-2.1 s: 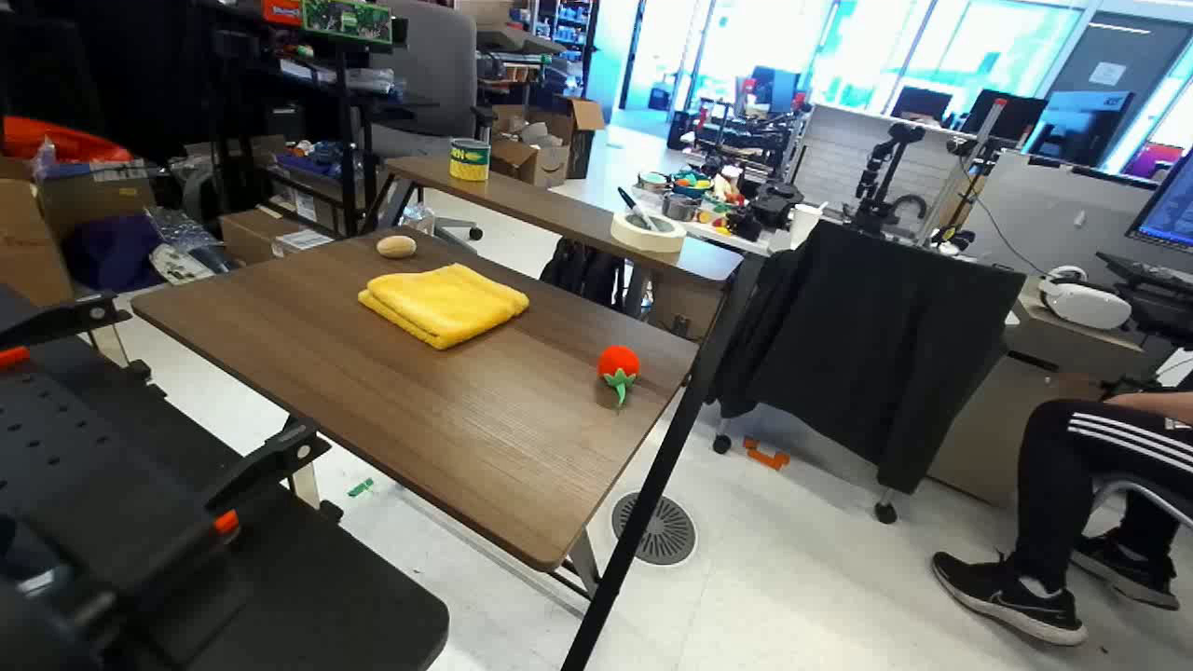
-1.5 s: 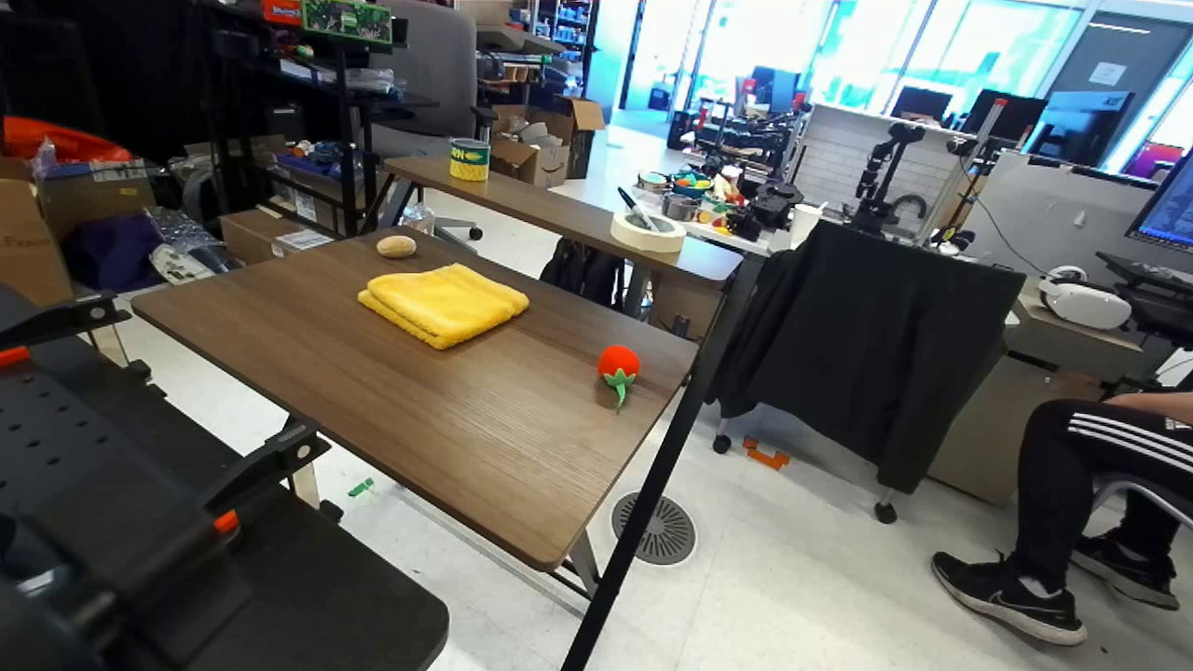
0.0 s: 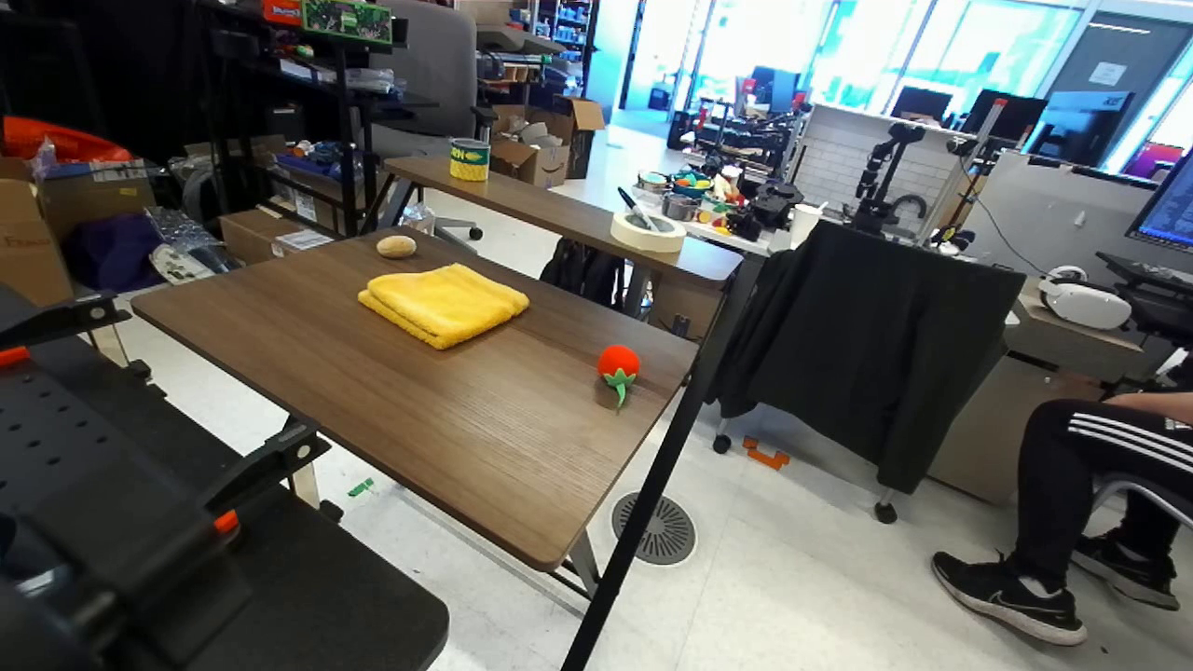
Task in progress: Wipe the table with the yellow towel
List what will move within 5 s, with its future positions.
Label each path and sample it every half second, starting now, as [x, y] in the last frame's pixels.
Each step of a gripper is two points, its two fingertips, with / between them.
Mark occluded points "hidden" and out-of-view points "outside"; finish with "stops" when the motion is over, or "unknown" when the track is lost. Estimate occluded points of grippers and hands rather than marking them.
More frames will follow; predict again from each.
gripper: outside outside outside outside [112, 13]/outside [115, 14]/outside [144, 29]/outside [327, 152]/[286, 126] [334, 181]/[303, 150] [434, 260]/[409, 229] [469, 297]/[450, 266]

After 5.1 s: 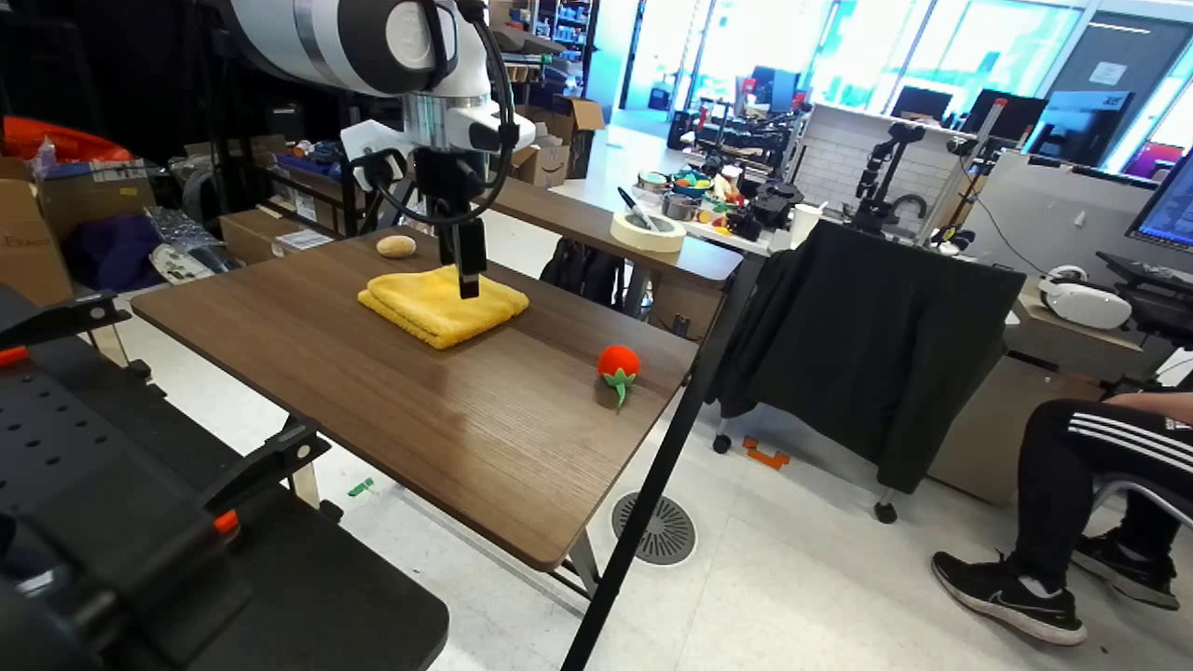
yellow towel: [444, 304] [444, 304] [440, 304] [445, 309] [489, 333] [477, 342] [413, 326] [398, 321] [391, 316] [387, 311] [362, 303]
gripper: [470, 296]/[451, 266] [493, 287]/[474, 258] [473, 310]/[464, 288] [456, 335]/[450, 316] [511, 379]/[511, 357] [501, 384]/[500, 357] [411, 318]/[396, 298] [394, 303]/[377, 284] [413, 313]/[395, 292] [416, 320]/[399, 298] [369, 289]/[342, 272]

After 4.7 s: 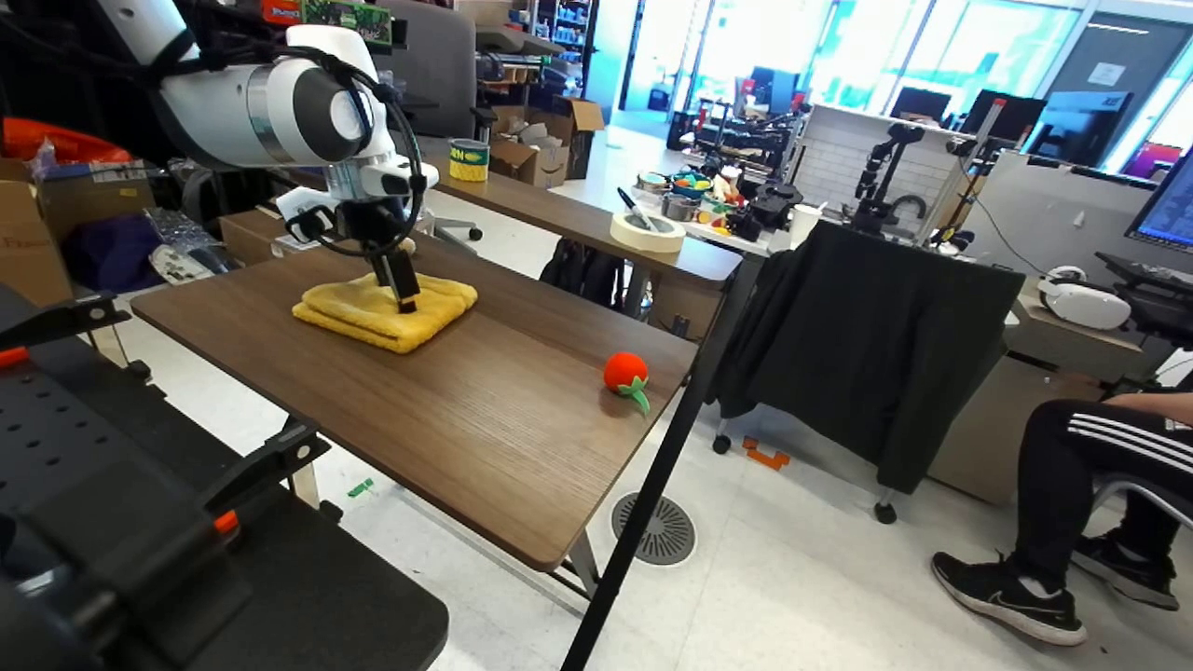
yellow towel: [386, 309] [341, 298] [296, 286] [264, 293] [269, 283] [289, 277] [315, 311] [289, 344] [291, 349] [301, 350] [305, 349]
red plush tomato: [628, 376] [633, 379] [637, 381] [649, 386] stops
beige potato: [395, 246] [387, 247] [380, 248] [370, 255] [375, 257] [387, 259] [403, 265] stops
gripper: [411, 317]/[393, 296] [314, 260]/[281, 245] [286, 286]/[248, 272] [260, 310]/[220, 295] [246, 306]/[230, 295] [286, 267]/[286, 267] [297, 320]/[297, 320] [278, 343]/[270, 339] [281, 342]/[269, 337] [298, 305]/[268, 290] [290, 327]/[261, 312]

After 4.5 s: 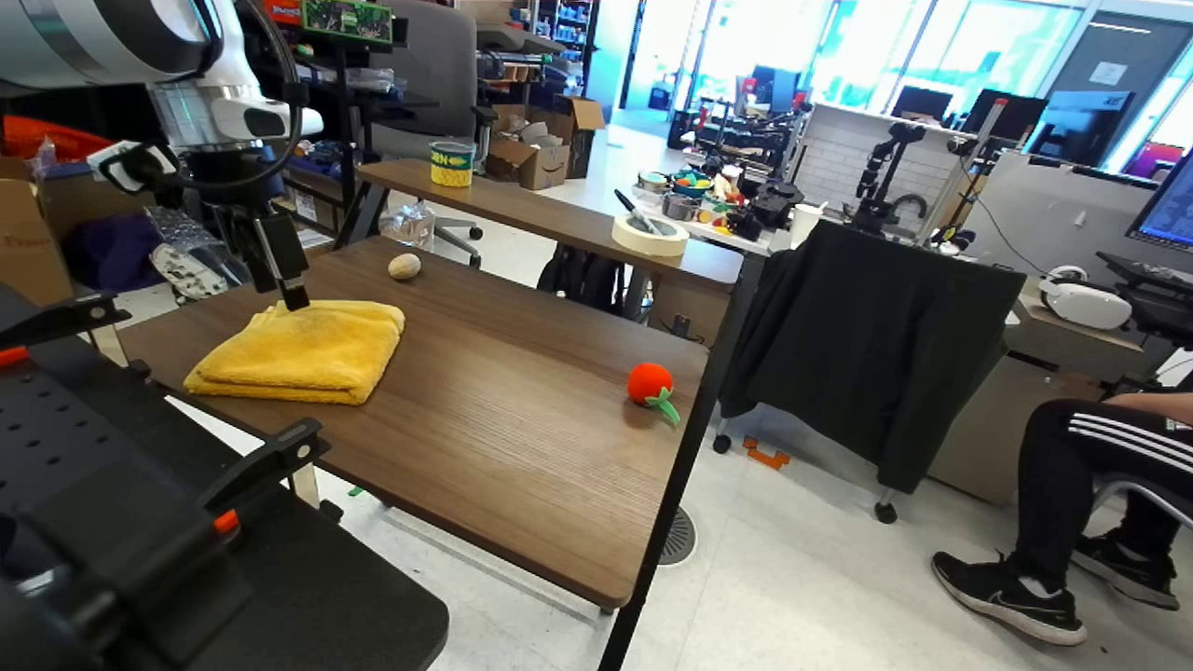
yellow towel: [302, 350] [305, 349] [309, 347] [290, 336] [284, 332] [280, 332] [296, 356] [350, 417] [382, 441] stops
gripper: [299, 304]/[270, 289] [289, 332]/[260, 316] [300, 359]/[275, 339] [283, 352]/[253, 331] [276, 349]/[242, 329] [274, 349]/[240, 328] [277, 379]/[259, 347] [326, 450]/[332, 405] [341, 476]/[368, 420] [364, 425]/[396, 373] [373, 436]/[407, 382]

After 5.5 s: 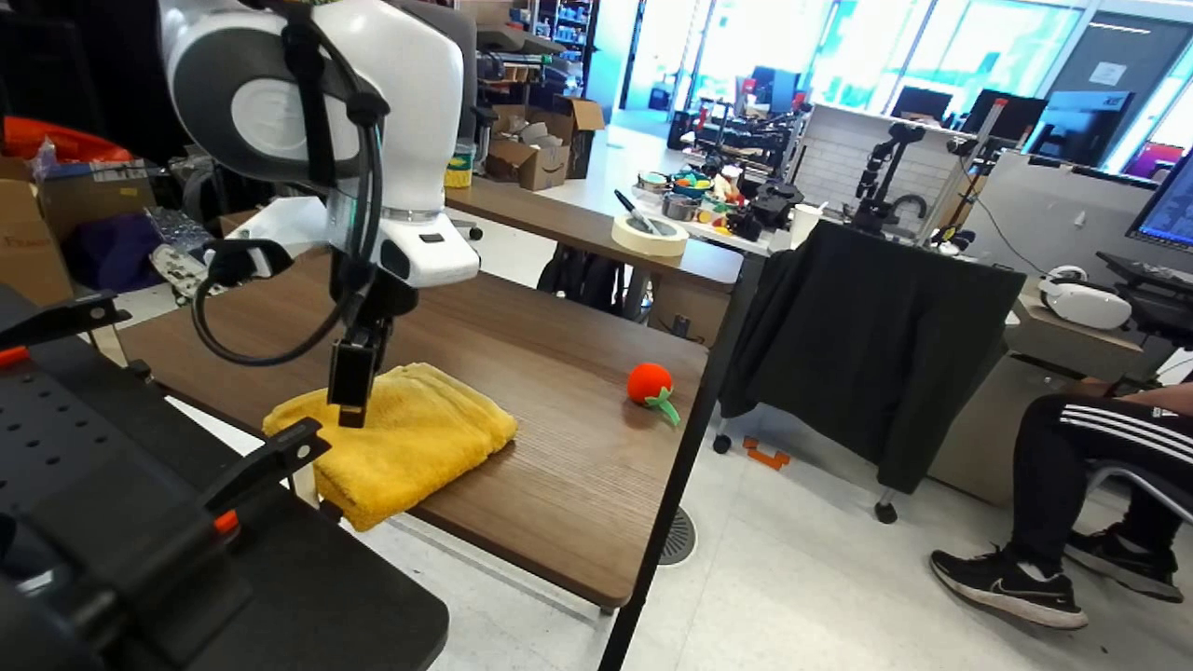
yellow towel: [391, 440] [391, 440] [424, 445] [506, 457] [520, 435] [456, 369] [453, 347] [488, 373] [419, 373] [399, 373] [399, 373]
gripper: [350, 422]/[368, 372] [356, 397]/[355, 356] [374, 445]/[388, 393] [472, 457]/[488, 401] [509, 480]/[535, 420] [404, 375]/[425, 330] [417, 364]/[449, 331] [456, 392]/[494, 358] [388, 378]/[413, 337] [436, 313]/[452, 273] [567, 351]/[587, 302]

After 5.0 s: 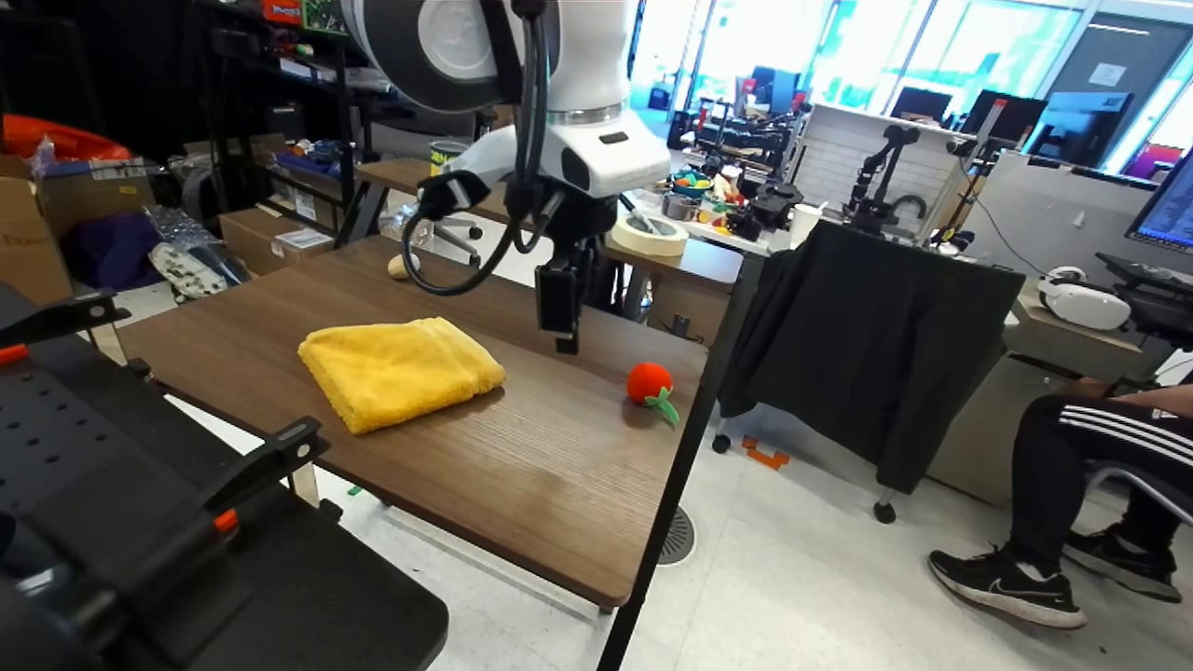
red plush tomato: [652, 388] [652, 388] [652, 388] [652, 388] [649, 381] [635, 354] [538, 270] [413, 261] [371, 280] [370, 294] [369, 298]
gripper: [567, 351]/[587, 302] [568, 364]/[588, 315] [633, 383]/[655, 334] [652, 412]/[680, 367] [638, 400]/[664, 365] [642, 386]/[650, 374] [546, 269]/[550, 263] [396, 266]/[399, 261] [364, 284]/[367, 279] [388, 294]/[398, 272] [431, 324]/[446, 293]

